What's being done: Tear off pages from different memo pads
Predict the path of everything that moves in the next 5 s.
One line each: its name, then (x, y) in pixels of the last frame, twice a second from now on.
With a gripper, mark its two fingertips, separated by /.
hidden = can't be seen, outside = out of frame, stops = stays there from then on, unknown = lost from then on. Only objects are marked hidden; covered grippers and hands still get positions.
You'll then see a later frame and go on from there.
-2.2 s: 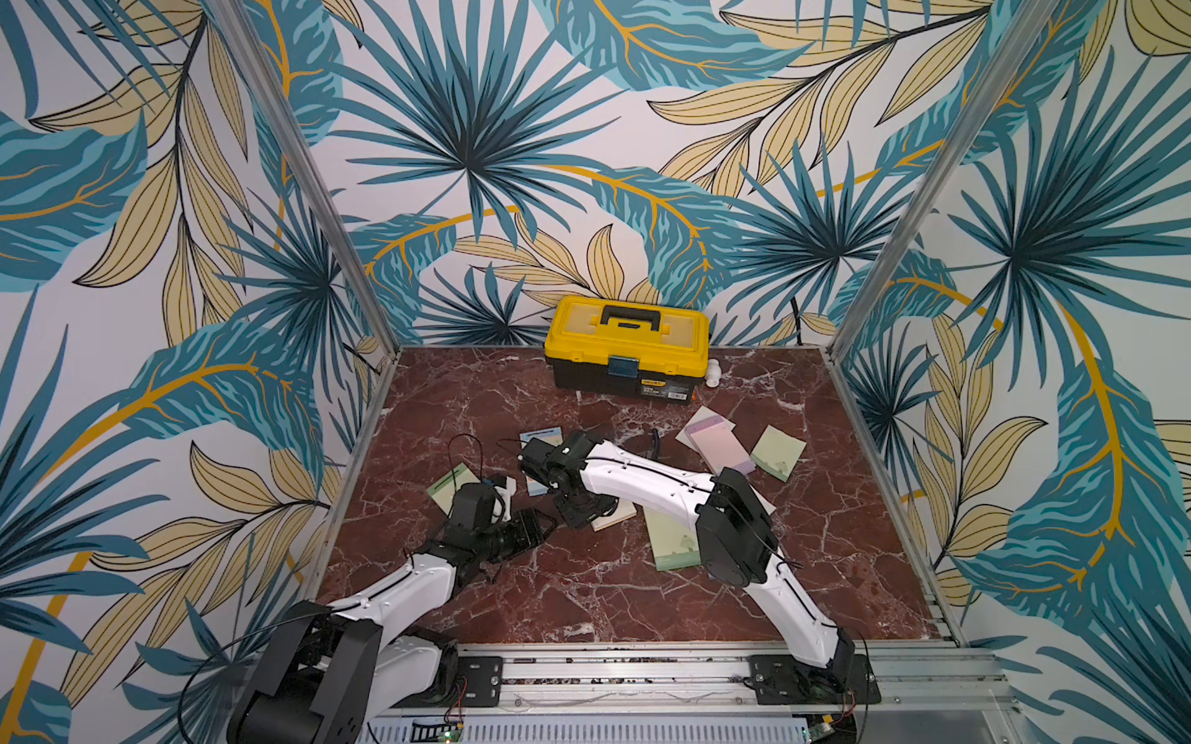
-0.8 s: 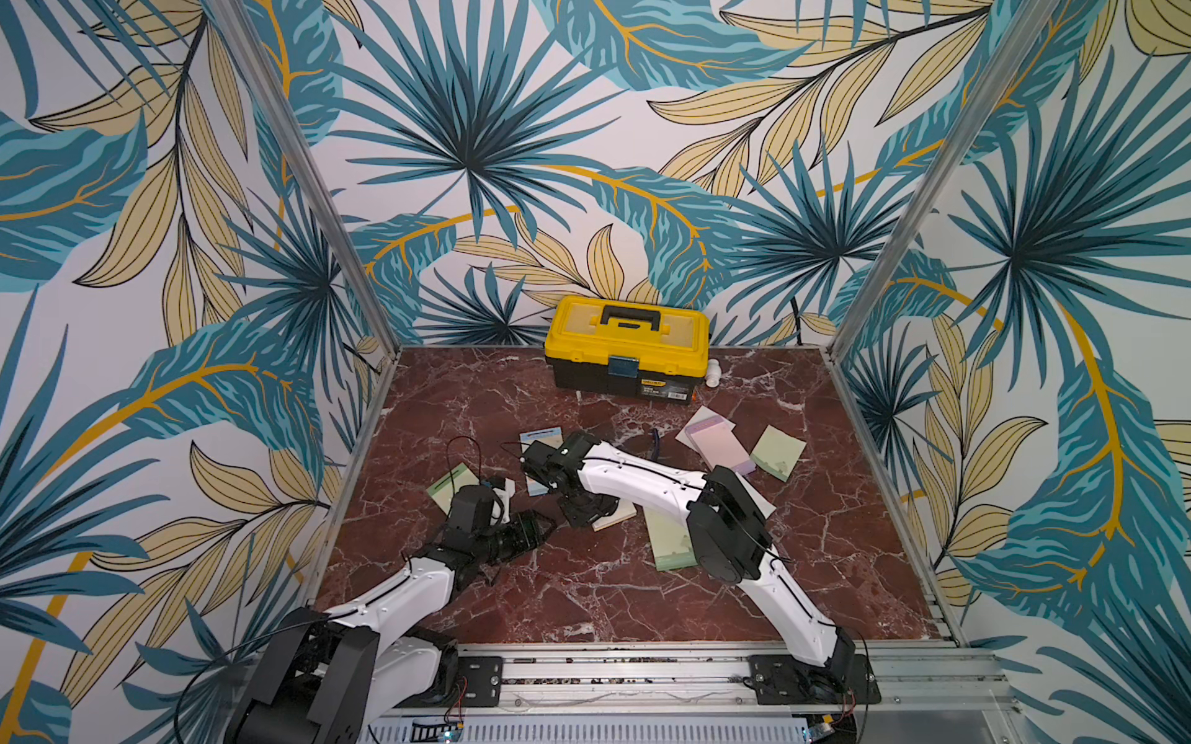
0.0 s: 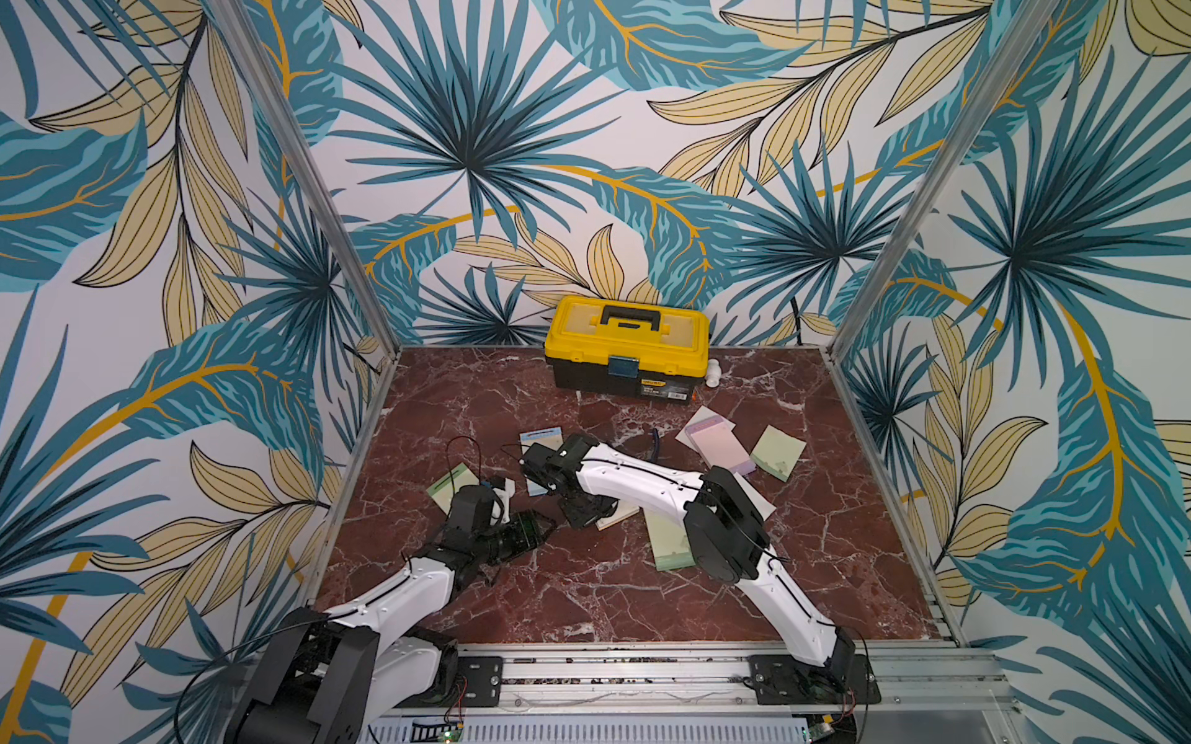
left gripper: (556, 521)/(555, 528) (558, 521)/(556, 528) (560, 518)/(558, 525) (570, 509)/(568, 516) (586, 498)/(584, 506) (593, 493)/(590, 502) (582, 499)/(579, 509) stops
right gripper: (581, 525)/(603, 519) (583, 525)/(604, 518) (584, 520)/(605, 511) (588, 506)/(607, 497) (595, 493)/(614, 484) (610, 504)/(626, 496) (627, 533)/(637, 525) stops

